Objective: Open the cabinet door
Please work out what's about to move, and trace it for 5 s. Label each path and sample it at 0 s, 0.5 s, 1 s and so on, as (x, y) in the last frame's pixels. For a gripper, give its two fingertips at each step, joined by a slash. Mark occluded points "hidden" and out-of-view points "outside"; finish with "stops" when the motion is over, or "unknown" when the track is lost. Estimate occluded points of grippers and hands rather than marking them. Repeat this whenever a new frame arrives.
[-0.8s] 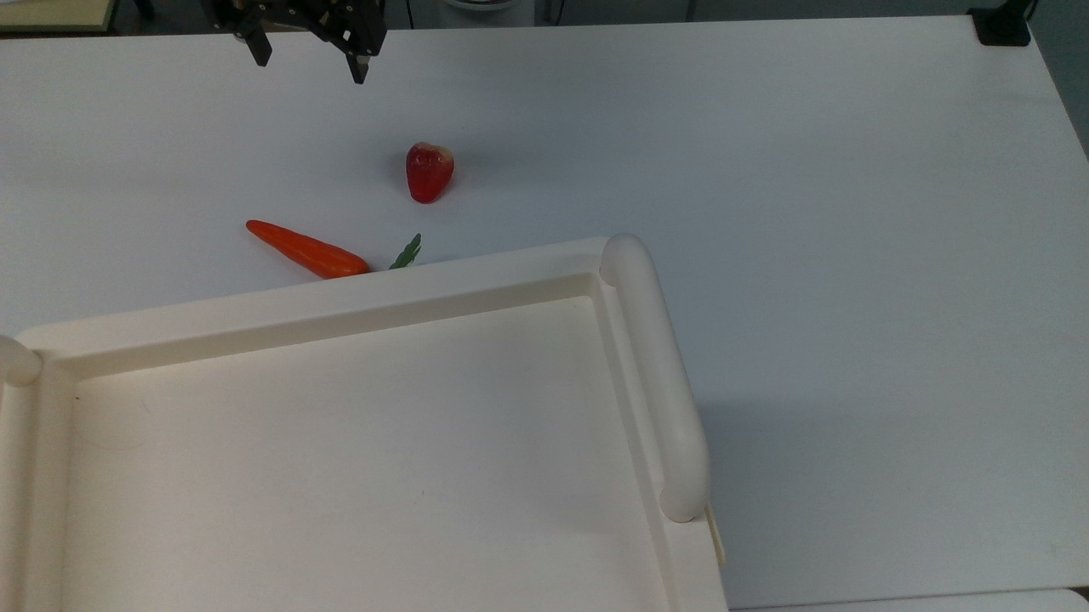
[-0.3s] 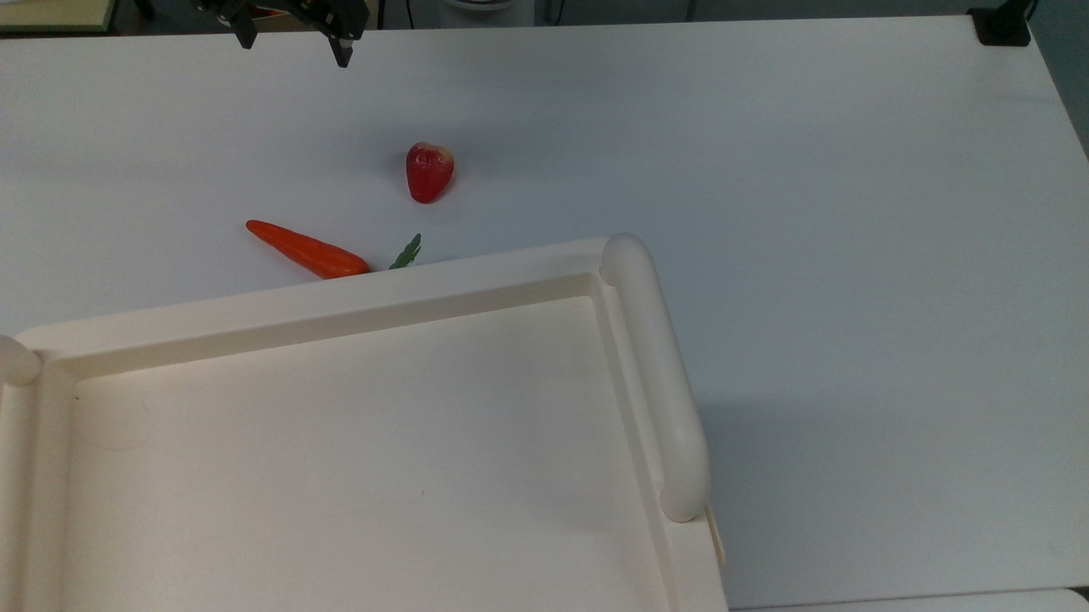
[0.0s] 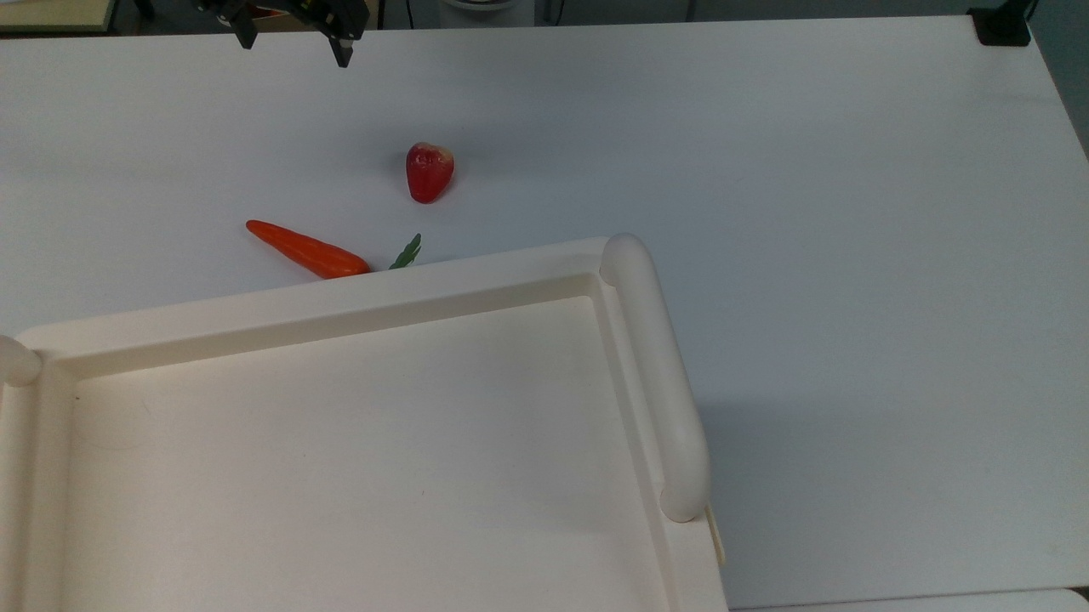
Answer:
cream cabinet door: hidden hidden hidden hidden hidden hidden hidden hidden hidden (341, 293) (308, 261)
cream plastic cabinet: (357, 452) (357, 452) (357, 452) (357, 452) (357, 452) (357, 462) (357, 475) (359, 457) (358, 457) (349, 455) (340, 454)
gripper: (264, 52)/(351, 67) (283, 71)/(371, 76) (322, 175)/(417, 170) (394, 255)/(506, 244) (458, 307)/(572, 295) (512, 342)/(557, 340) (526, 339)/(553, 337) (525, 325)/(551, 324) (520, 308)/(546, 306) (481, 237)/(505, 233) (357, 162)/(419, 157)

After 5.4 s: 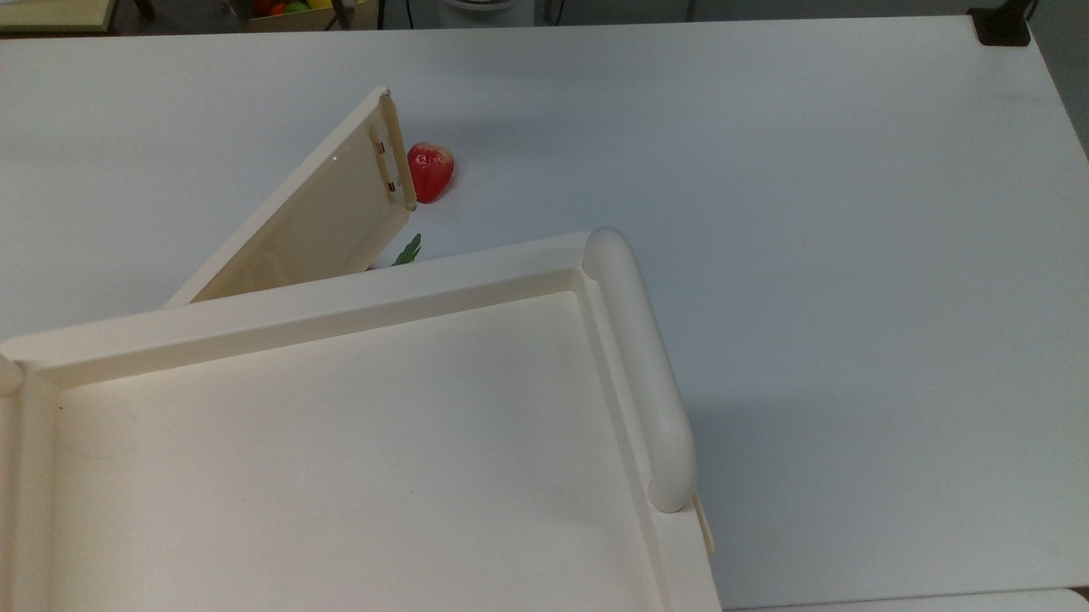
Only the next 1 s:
cream cabinet door: (286, 241) (273, 232) (262, 227)
gripper: (262, 28)/(354, 32) outside (235, 10)/(327, 19)

